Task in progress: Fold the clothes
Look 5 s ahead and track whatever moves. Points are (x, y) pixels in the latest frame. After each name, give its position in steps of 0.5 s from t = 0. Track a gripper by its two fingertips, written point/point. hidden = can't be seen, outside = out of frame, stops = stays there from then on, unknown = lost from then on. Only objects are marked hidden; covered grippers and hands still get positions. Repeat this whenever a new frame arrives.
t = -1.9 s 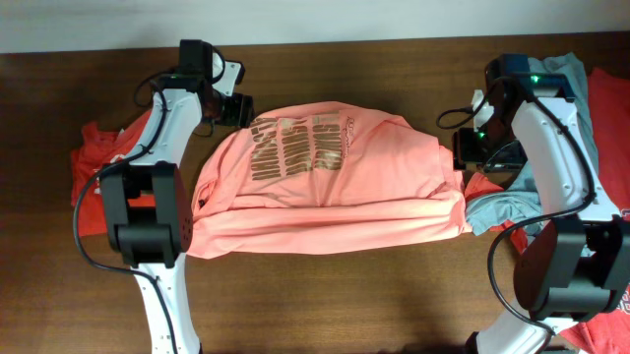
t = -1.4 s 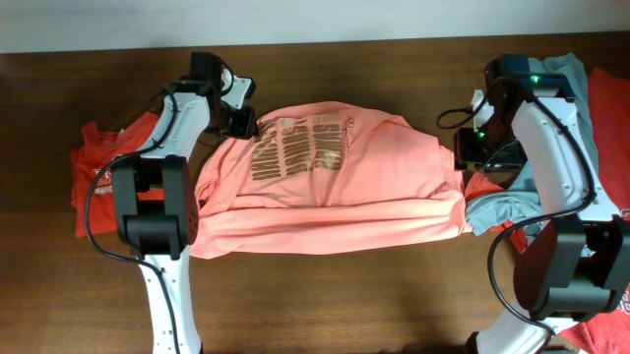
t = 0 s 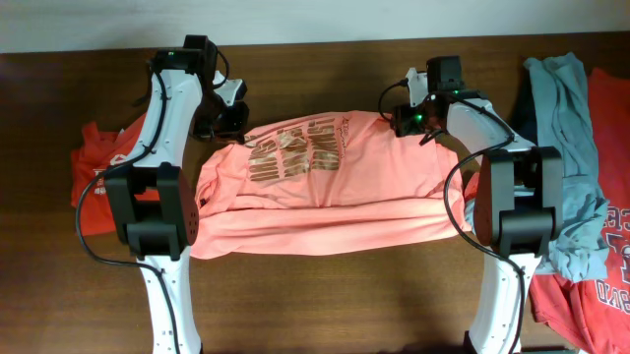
salmon pink t-shirt: (330, 187) (330, 187) (330, 188) (330, 196) (330, 205) (330, 213) stops
robot's left gripper: (243, 141)/(243, 141) (244, 141)/(244, 141) (244, 141)/(244, 141) (239, 151)/(239, 151) (235, 174)/(235, 174) (234, 200)/(234, 200) (227, 220)/(238, 220) (246, 197)/(248, 197) (264, 227)/(265, 227) (243, 208)/(248, 208) (181, 197)/(224, 191)
robot's right gripper: (391, 124)/(412, 121) (387, 122)/(399, 120) (399, 123)/(400, 123) (426, 133)/(426, 133) (440, 170)/(440, 170) (456, 186)/(456, 186) (456, 203)/(466, 202) (442, 196)/(442, 196) (436, 215)/(438, 215) stops

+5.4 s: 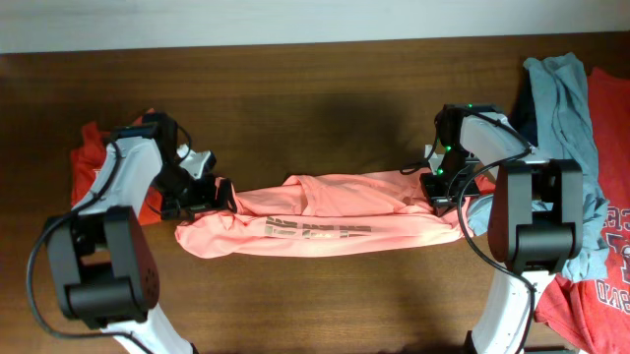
salmon pink t-shirt: (329, 214) (330, 214) (327, 214) (292, 212) (302, 211) (315, 210) (322, 210) (326, 210) (326, 210) (326, 210) (344, 207)
robot's left gripper: (195, 217)/(234, 211) (194, 222)/(233, 215) (219, 228)/(220, 228) (164, 213)/(166, 212) (224, 193)/(226, 193) (257, 192)/(259, 192) (294, 204)/(298, 203) (331, 178)/(344, 176) (252, 206)/(266, 205) (229, 200)/(243, 197) (229, 201)/(242, 199)
robot's right gripper: (437, 216)/(439, 215) (437, 216)/(439, 215) (439, 218)/(440, 218) (440, 160)/(443, 160) (441, 162)/(443, 162) (441, 164)/(444, 164) (441, 165)/(444, 165) (442, 167)/(444, 167) (423, 195)/(436, 195) (392, 216)/(417, 221) (403, 216)/(404, 216)

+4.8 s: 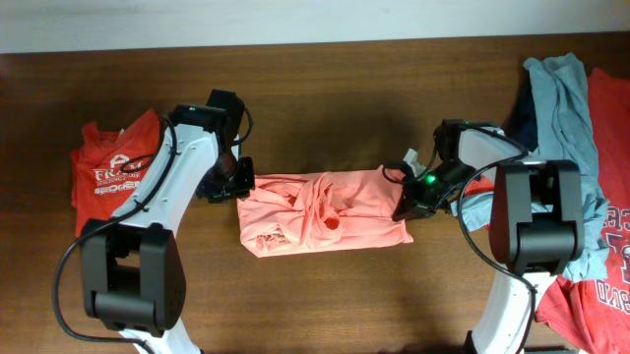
salmon pink t-shirt: (326, 210) (379, 200) (360, 204) (341, 208) (334, 209) stops
robot's left gripper: (229, 201)/(243, 198) (228, 202)/(242, 200) (228, 203)/(242, 200) (228, 202)/(242, 200) (228, 202)/(242, 200) (228, 202)/(242, 200) (228, 202)/(242, 200) (235, 198)/(251, 197) (315, 164)/(329, 170) (302, 185)/(316, 188) (310, 151)/(325, 153)
robot's right gripper: (395, 219)/(395, 219) (449, 181)/(450, 181) (348, 201)/(348, 200) (304, 238)/(320, 219) (319, 211)/(333, 195) (350, 196)/(361, 188) (305, 190)/(322, 180) (345, 153)/(366, 145) (425, 149)/(450, 146) (426, 154)/(451, 150) (426, 155)/(451, 150)

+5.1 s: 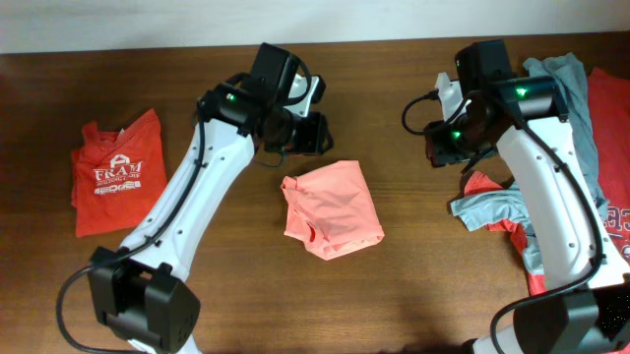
salmon pink t-shirt: (333, 209) (332, 213) (331, 213) (329, 206) (329, 206) (329, 206) (328, 206) (329, 207) (324, 207) (309, 205) (287, 197)
robot's left gripper: (317, 144)/(332, 145) (348, 209)/(359, 207) (339, 230)/(356, 227) (326, 176)/(353, 185) (279, 143)/(309, 153) (279, 168)/(308, 175) (288, 182)/(310, 187) (288, 217)/(304, 218) (282, 167)/(313, 177) (314, 181)/(335, 189) (274, 170)/(276, 170)
robot's right gripper: (428, 155)/(454, 150) (481, 153)/(509, 156) (480, 154)/(507, 157) (477, 154)/(504, 157) (453, 166)/(476, 169) (376, 239)/(395, 235) (364, 235)/(380, 230) (398, 200)/(423, 194) (401, 206)/(426, 200) (402, 208)/(427, 201) (404, 211)/(429, 204)

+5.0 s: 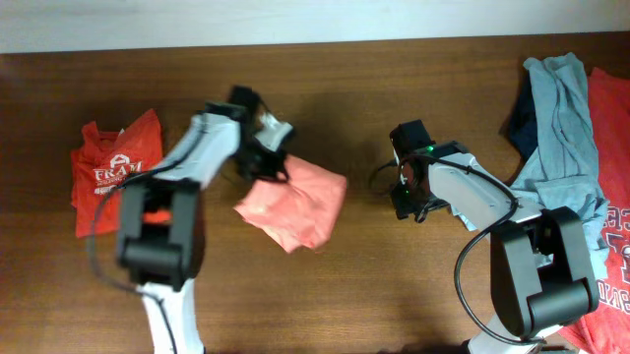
salmon pink t-shirt: (294, 203) (197, 175) (128, 163) (121, 171) (114, 175) (114, 174) (115, 174) (113, 175) stops
robot's left gripper: (284, 178)/(285, 178) (148, 135)/(150, 135) (106, 143)/(109, 142) (88, 156)/(97, 152) (58, 164)/(98, 139) (74, 138)/(90, 128) (88, 161)/(101, 149) (85, 123)/(118, 112) (180, 119)/(229, 132) (158, 152)/(216, 167) (153, 211)/(214, 226)
robot's right gripper: (404, 210)/(428, 204) (409, 191)/(436, 184) (411, 190)/(438, 183) (412, 193)/(438, 185) (412, 194)/(439, 187) (414, 197)/(440, 189) (414, 199)/(441, 191) (402, 176)/(436, 169) (386, 142)/(433, 132) (429, 180)/(484, 173) (452, 235)/(511, 229)

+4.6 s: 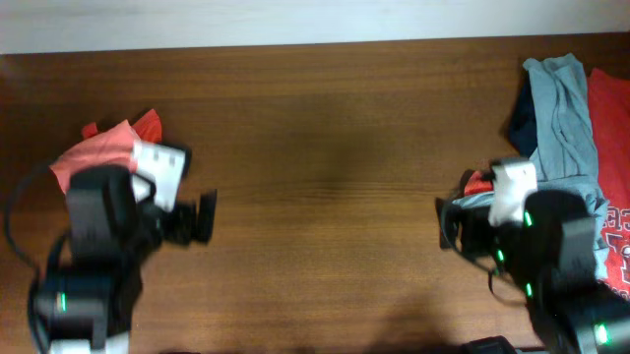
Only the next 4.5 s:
robot's left gripper: (156, 180)/(215, 195) (153, 211)/(214, 226) (153, 211)/(214, 226) (153, 212)/(214, 227) (153, 212)/(214, 226) (153, 212)/(214, 226) (160, 234)/(218, 248) (169, 218)/(225, 228) stops
robot's right gripper: (439, 204)/(496, 197) (452, 236)/(510, 230) (456, 242)/(515, 235) (453, 219)/(508, 217) (444, 214)/(495, 213) stops

